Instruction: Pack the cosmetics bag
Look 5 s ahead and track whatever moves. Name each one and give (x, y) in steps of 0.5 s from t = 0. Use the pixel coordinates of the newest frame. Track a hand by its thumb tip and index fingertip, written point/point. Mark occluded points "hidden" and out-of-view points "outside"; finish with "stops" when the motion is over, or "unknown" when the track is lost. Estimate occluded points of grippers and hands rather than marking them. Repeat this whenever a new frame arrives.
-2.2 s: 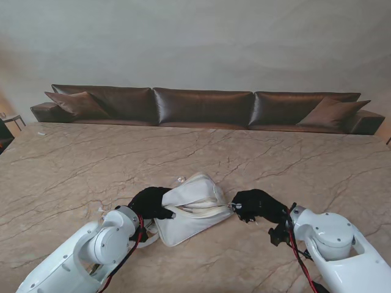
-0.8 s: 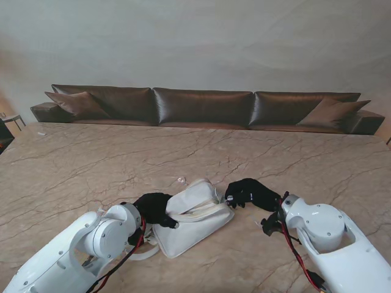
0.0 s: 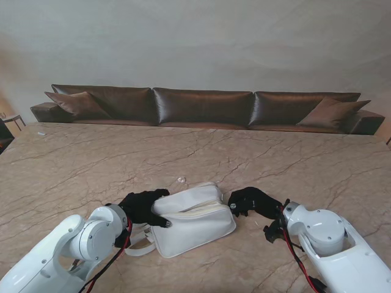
white zippered cosmetics bag: (192, 219) (193, 219) (195, 218) (195, 218) (195, 219) (194, 218) (193, 215) (191, 212) (184, 206) (180, 201) (182, 202)
left black-gloved robot hand: (170, 224)/(169, 193) (171, 223)/(172, 195) (172, 223)/(175, 196) (173, 223)/(178, 197) (172, 224)/(178, 198) (170, 223)/(175, 197) (170, 221)/(174, 195) (168, 218)/(169, 193) (162, 213)/(162, 189) (158, 210)/(156, 185) (162, 211)/(159, 185)
right black-gloved robot hand: (231, 207)/(229, 204) (227, 200)/(222, 194) (224, 193)/(216, 184) (216, 190)/(206, 179) (206, 192)/(198, 180) (211, 190)/(205, 179) (228, 182)/(224, 169) (253, 183)/(251, 166) (264, 202)/(261, 183) (256, 214)/(248, 187) (232, 205)/(222, 169)

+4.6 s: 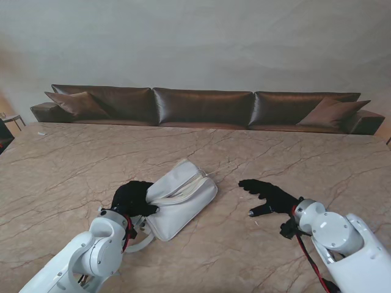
white zippered cosmetics bag: (180, 200) (183, 202) (185, 203) (185, 207) (180, 211) (177, 214) (176, 216) (175, 217) stops
left black-gloved robot hand: (158, 210)/(156, 185) (163, 212)/(159, 185) (165, 212)/(161, 186) (164, 214)/(164, 187) (169, 207)/(168, 187) (171, 195)/(169, 182) (169, 182)/(170, 172) (179, 185)/(180, 178) (199, 201)/(201, 193) (206, 203)/(209, 194) (206, 202)/(209, 195)
right black-gloved robot hand: (249, 214)/(239, 184) (227, 202)/(217, 165) (214, 198)/(199, 159) (210, 201)/(201, 169) (207, 206)/(204, 177) (206, 208)/(204, 179) (207, 209)/(204, 182) stops

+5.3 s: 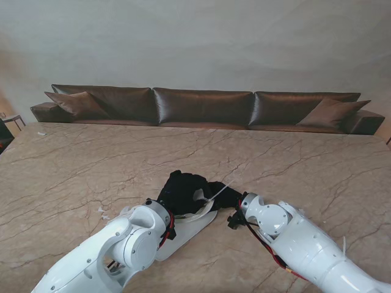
left black-gloved robot hand: (206, 202)/(210, 197) (204, 206)/(206, 200) (200, 208)/(202, 203) (195, 207)/(198, 203) (191, 203)/(194, 199) (190, 205)/(193, 200) (199, 212)/(200, 203) (200, 214)/(202, 207) (198, 210)/(198, 204) (193, 209)/(190, 203) (184, 206)/(182, 201)
right black-gloved robot hand: (206, 211)/(203, 184) (205, 213)/(203, 186) (203, 214)/(203, 186) (201, 216)/(203, 186) (200, 217)/(202, 188) (200, 216)/(206, 188) (202, 218)/(207, 189) stops

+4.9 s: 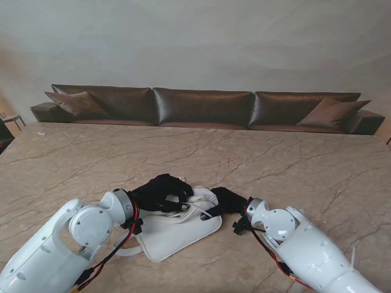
white zippered cosmetics bag: (176, 220) (175, 217) (178, 218) (175, 217) (174, 217) (169, 216) (169, 207) (174, 202) (187, 198) (196, 200) (202, 208)
left black-gloved robot hand: (186, 207)/(183, 202) (178, 203)/(178, 198) (186, 207)/(184, 202) (187, 204)/(185, 199) (189, 204)/(186, 199) (187, 205)/(185, 199) (177, 198)/(173, 192) (166, 194)/(161, 188) (153, 196)/(148, 190) (150, 201)/(145, 195) (157, 209)/(152, 204)
right black-gloved robot hand: (201, 217)/(208, 190) (202, 214)/(211, 190) (206, 217)/(208, 187) (206, 218)/(202, 181) (202, 217)/(192, 177) (190, 206)/(191, 179) (187, 197)/(192, 172) (193, 190)/(199, 167) (207, 187)/(218, 166) (223, 197)/(233, 175) (235, 215)/(238, 187)

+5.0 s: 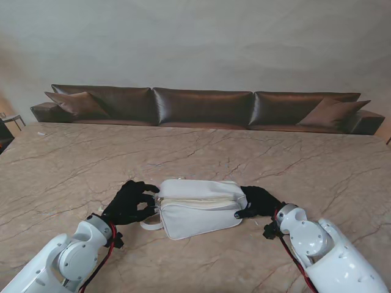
white zippered cosmetics bag: (202, 208) (202, 208) (203, 208) (203, 208) (203, 209) (206, 209) (205, 205) (203, 201) (202, 196) (201, 193) (202, 191)
left black-gloved robot hand: (157, 209)/(152, 204) (158, 208)/(152, 204) (162, 208)/(156, 204) (164, 209)/(156, 204) (165, 210)/(158, 205) (166, 211)/(160, 206) (165, 210)/(160, 204) (164, 209)/(160, 202) (158, 207)/(154, 200) (164, 213)/(159, 206) (170, 219)/(167, 211)
right black-gloved robot hand: (235, 215)/(238, 187) (244, 215)/(233, 179) (207, 199)/(194, 164) (183, 211)/(166, 172) (178, 210)/(162, 185) (181, 208)/(167, 190) (183, 200)/(174, 182) (185, 191)/(181, 173) (189, 181)/(188, 162) (192, 174)/(194, 155) (194, 171)/(196, 153)

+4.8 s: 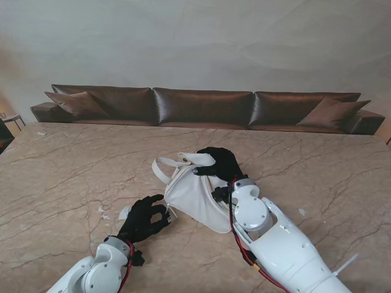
white zippered cosmetics bag: (201, 191) (203, 192) (205, 193) (211, 197) stops
left black-gloved robot hand: (170, 219)/(166, 211) (170, 220)/(170, 210) (169, 219)/(171, 205) (162, 213)/(161, 191) (153, 207)/(150, 182) (151, 200)/(148, 176) (154, 194)/(151, 171) (156, 187)/(153, 166) (158, 181)/(155, 163) (160, 176)/(159, 161) (163, 177)/(162, 163)
right black-gloved robot hand: (194, 171)/(196, 153) (195, 172)/(196, 154) (197, 174)/(196, 156) (201, 178)/(198, 160) (199, 180)/(195, 164) (191, 180)/(187, 168) (183, 176)/(181, 163) (194, 167)/(193, 150) (227, 167)/(226, 148) (250, 174)/(248, 159) (252, 182)/(249, 168)

